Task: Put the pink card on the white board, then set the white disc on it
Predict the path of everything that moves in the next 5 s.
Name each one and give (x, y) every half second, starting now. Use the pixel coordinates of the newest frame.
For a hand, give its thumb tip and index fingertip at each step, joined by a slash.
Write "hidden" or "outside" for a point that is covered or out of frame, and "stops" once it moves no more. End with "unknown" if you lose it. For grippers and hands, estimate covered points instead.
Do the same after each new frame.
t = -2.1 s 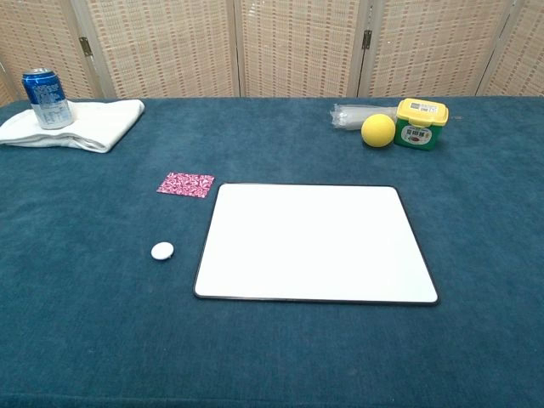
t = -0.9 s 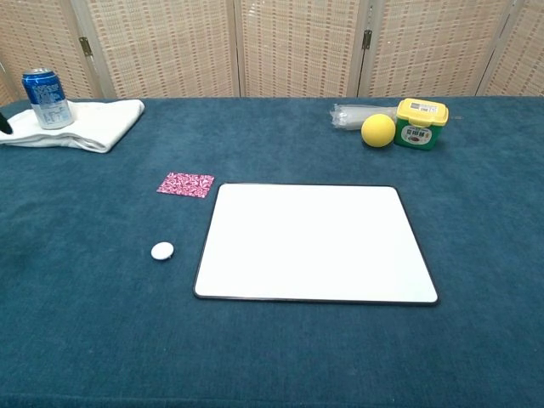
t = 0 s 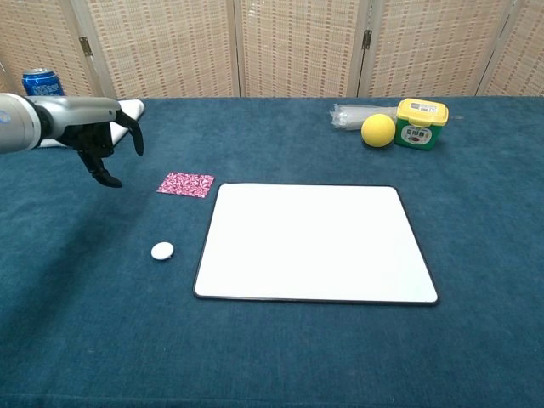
pink patterned card: (185, 184) (185, 184) (185, 184) (185, 184) (185, 184) (185, 185) (185, 185) (187, 182) (193, 178) (216, 187) (255, 204)
left robot hand: (121, 185)/(140, 154) (147, 190)/(165, 160) (166, 190)/(184, 161) (174, 196)/(191, 168) (176, 198)/(192, 171) (179, 199)/(192, 174) (181, 199)/(191, 174) (182, 195)/(192, 170) (186, 191)/(196, 165) (208, 202)/(219, 172) (247, 220)/(260, 186)

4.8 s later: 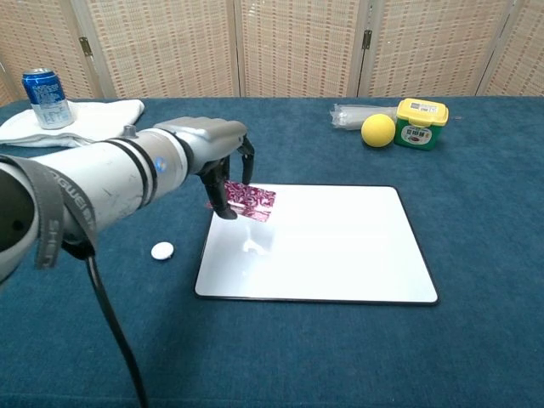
pink patterned card: (241, 201) (275, 210) (286, 222) (285, 228) stops
small white disc: (162, 251) hidden (162, 251) (162, 251) (162, 251) (162, 251) (162, 249) (162, 249) (164, 249) (178, 225) (235, 212)
left robot hand: (234, 217)/(246, 183) (267, 225)/(281, 191) (271, 226)/(284, 192) (204, 235)/(215, 202) (159, 250)/(168, 220) (161, 260)/(169, 230) (165, 262)/(170, 233) (165, 263)/(167, 239) (167, 263)/(169, 239) (182, 240)/(183, 214) (237, 226)/(240, 201)

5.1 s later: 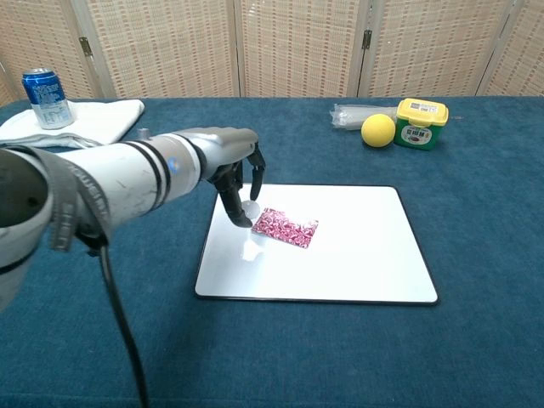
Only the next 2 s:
small white disc: (248, 210) (296, 219) (298, 221) (295, 224) (295, 224)
left robot hand: (250, 224)/(253, 199) (294, 231)/(300, 209) (293, 230)/(301, 206) (270, 224)/(289, 188) (247, 218)/(275, 166)

